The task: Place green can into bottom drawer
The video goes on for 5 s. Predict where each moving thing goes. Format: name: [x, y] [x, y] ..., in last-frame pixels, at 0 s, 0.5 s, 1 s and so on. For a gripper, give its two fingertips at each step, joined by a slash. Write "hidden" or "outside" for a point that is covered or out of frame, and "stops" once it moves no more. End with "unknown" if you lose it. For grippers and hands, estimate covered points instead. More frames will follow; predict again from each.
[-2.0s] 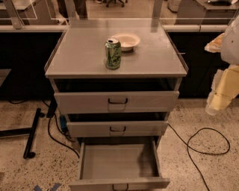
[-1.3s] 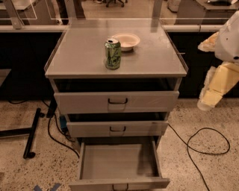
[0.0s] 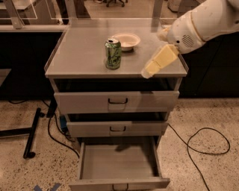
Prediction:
robot gripper: [144, 75]/[158, 35] [135, 76]/[148, 38] [132, 76]/[144, 41] [122, 76]/[141, 47] [113, 75]/[137, 54] [114, 67]/[140, 48] [115, 59]/[143, 42] [109, 59]/[135, 42] [100, 59]/[124, 41] [96, 57]/[117, 41] [100, 55]/[115, 43]

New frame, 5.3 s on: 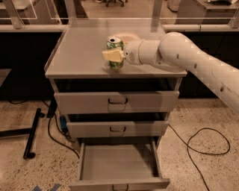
green soda can: [115, 53] [123, 65] [131, 78] [128, 95] [124, 106] [121, 110] [119, 110] [119, 124] [116, 137] [110, 148] [105, 157]
robot gripper: [103, 54]/[114, 45] [111, 68]/[121, 56] [118, 83]/[129, 66] [117, 101]/[127, 83] [114, 112]/[122, 95] [112, 116]/[120, 101] [111, 116]/[119, 100] [110, 130]/[119, 114] [107, 143]/[115, 128] [102, 153]/[110, 141] [98, 162]/[105, 150]

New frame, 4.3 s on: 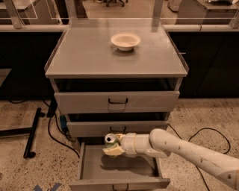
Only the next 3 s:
green soda can: [112, 145] [107, 154] [104, 160] [102, 164] [100, 168] [101, 166] [107, 159]
robot gripper: [104, 150]/[112, 138] [100, 159]/[107, 147] [97, 164]/[104, 153] [95, 167]/[102, 158] [94, 171]/[101, 162] [91, 172]/[104, 161] [89, 175]/[112, 157]

